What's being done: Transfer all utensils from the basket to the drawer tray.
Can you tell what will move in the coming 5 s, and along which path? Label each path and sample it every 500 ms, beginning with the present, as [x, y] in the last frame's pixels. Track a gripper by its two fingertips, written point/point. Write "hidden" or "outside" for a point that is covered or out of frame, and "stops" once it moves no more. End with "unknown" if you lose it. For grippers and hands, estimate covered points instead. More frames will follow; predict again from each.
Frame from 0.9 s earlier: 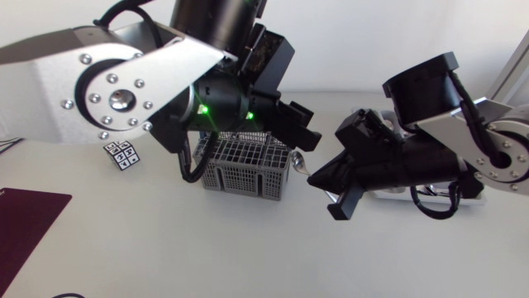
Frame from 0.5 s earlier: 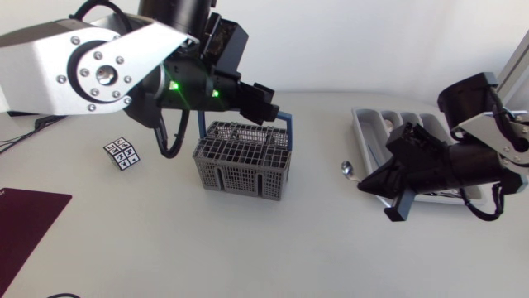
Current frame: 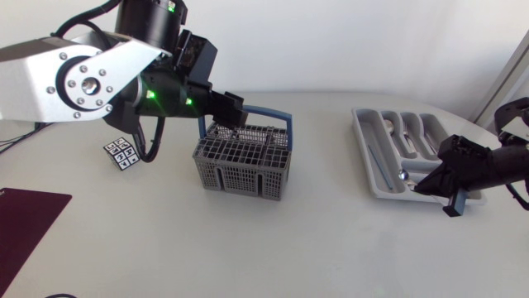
small metal spoon: [424, 188] [451, 186] [449, 188] [448, 191] stops
robot's left gripper: [216, 97]/[243, 109] [206, 103]/[233, 115] [195, 108]/[221, 118] [172, 118]/[197, 127] [165, 130]/[188, 138] [178, 139]/[199, 147] [185, 142]/[206, 152] [186, 146]/[207, 156] [176, 152]/[198, 162] [164, 154]/[188, 166] [187, 167]/[209, 181]
robot's right gripper: [415, 192]/[415, 191] [444, 189]/[444, 189] [438, 192]/[440, 186] [427, 182]/[433, 164] [360, 184]/[368, 164] [305, 194]/[314, 177] [292, 180]/[302, 165] [291, 180]/[302, 165] [294, 181]/[305, 166] [308, 173]/[321, 157] [316, 173]/[330, 155]

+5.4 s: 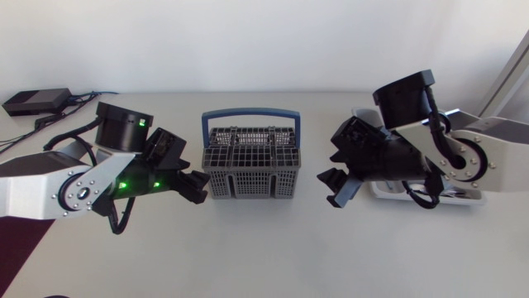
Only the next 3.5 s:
robot's left gripper: [190, 164]/[212, 178] [190, 163]/[212, 176] [187, 158]/[209, 171] [177, 154]/[200, 168] [147, 147]/[179, 164] [116, 146]/[156, 164] [98, 149]/[142, 165] [81, 168]/[127, 178]
robot's right gripper: [317, 180]/[332, 162] [316, 186]/[330, 167] [315, 188]/[329, 169] [316, 192]/[332, 169] [325, 188]/[352, 158] [368, 174]/[406, 153] [399, 174]/[445, 159] [411, 179]/[460, 171]

